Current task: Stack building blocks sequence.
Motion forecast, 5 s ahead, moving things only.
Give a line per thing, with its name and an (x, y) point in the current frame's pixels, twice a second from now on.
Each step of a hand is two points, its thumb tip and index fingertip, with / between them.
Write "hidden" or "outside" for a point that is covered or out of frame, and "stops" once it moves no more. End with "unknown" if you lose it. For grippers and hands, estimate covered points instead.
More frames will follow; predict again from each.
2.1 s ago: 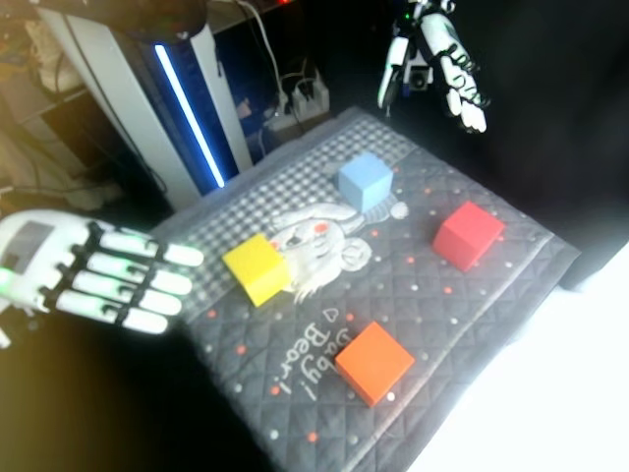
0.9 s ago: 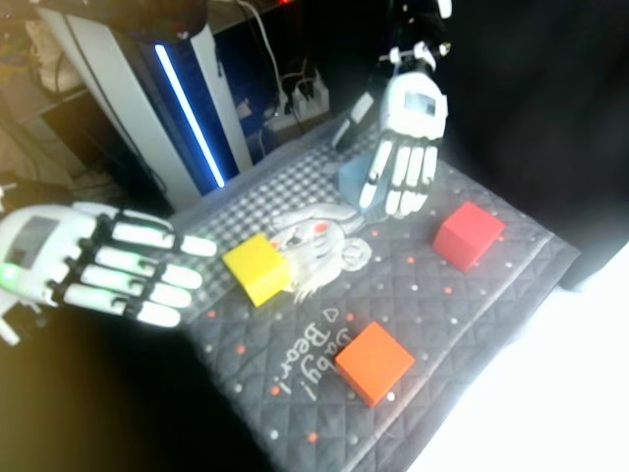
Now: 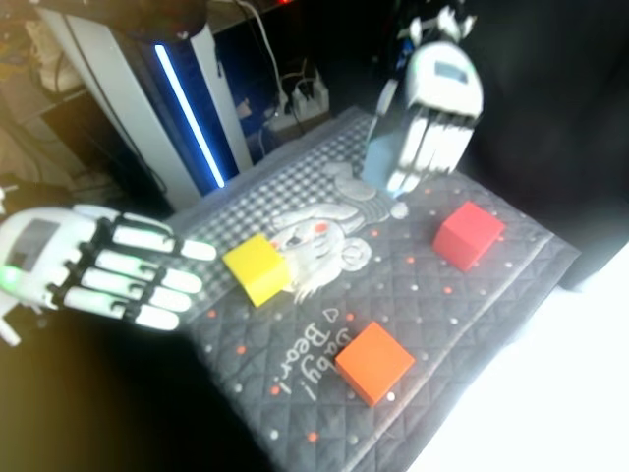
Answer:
light blue cube: (390, 165) (476, 157) (486, 198) (487, 201) (488, 205) stops
left robot hand: (172, 232)/(215, 253) (175, 236)/(218, 257) (175, 237)/(218, 259) (176, 237)/(219, 258) (177, 238)/(220, 258) (173, 233)/(217, 247) (165, 223)/(213, 229) (157, 214)/(208, 211) (213, 206)/(270, 199) (246, 207)/(308, 199) (248, 220)/(310, 219)
right robot hand: (368, 144)/(390, 192) (438, 148)/(496, 180) (449, 190)/(501, 231) (450, 194)/(500, 235) (450, 198)/(500, 239) (437, 182)/(498, 217) (414, 153)/(496, 177) (392, 124)/(493, 137) (372, 101)/(472, 99) (361, 88)/(458, 80) (363, 93)/(455, 88)

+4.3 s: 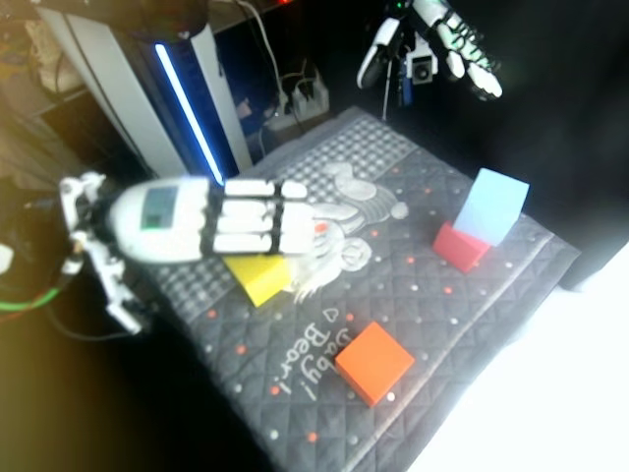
yellow cube: (258, 269) (262, 269) (266, 268) (269, 267) (359, 295) (375, 339) (376, 337) (375, 338) (376, 343) (375, 347) (374, 321)
left robot hand: (246, 202)/(307, 191) (247, 215)/(309, 211) (248, 228)/(311, 231) (250, 241)/(313, 252) (330, 265)/(416, 284) (344, 307)/(425, 342) (347, 306)/(427, 344) (347, 309)/(424, 344) (346, 314)/(422, 353) (344, 316)/(421, 358) (342, 290)/(424, 328)
right robot hand: (361, 87)/(459, 77) (362, 91)/(456, 85) (364, 96)/(454, 92) (366, 101)/(451, 100) (368, 102)/(453, 105) (367, 104)/(451, 109) (367, 106)/(451, 110) (367, 105)/(450, 110) stops

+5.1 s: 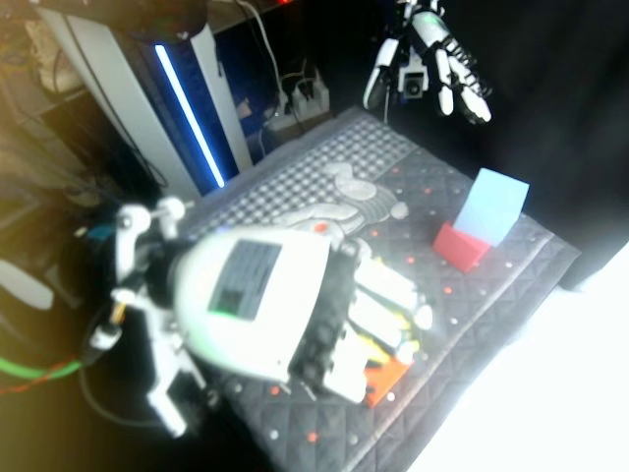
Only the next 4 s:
yellow cube: (374, 314) (374, 325) (374, 337) (374, 349) (376, 351) (378, 350) stops
left robot hand: (341, 283)/(425, 321) (342, 295)/(422, 334) (342, 307)/(420, 347) (343, 319)/(418, 360) (344, 321)/(418, 363) (344, 312)/(439, 352) (325, 289)/(442, 321) (233, 236)/(310, 241) (177, 205)/(231, 193)
right robot hand: (367, 108)/(447, 114) (366, 108)/(447, 114) (366, 107)/(448, 113) (366, 106)/(448, 113) (365, 105)/(449, 113) (364, 105)/(448, 113) (363, 103)/(450, 110) (360, 91)/(468, 102) (358, 84)/(479, 96)

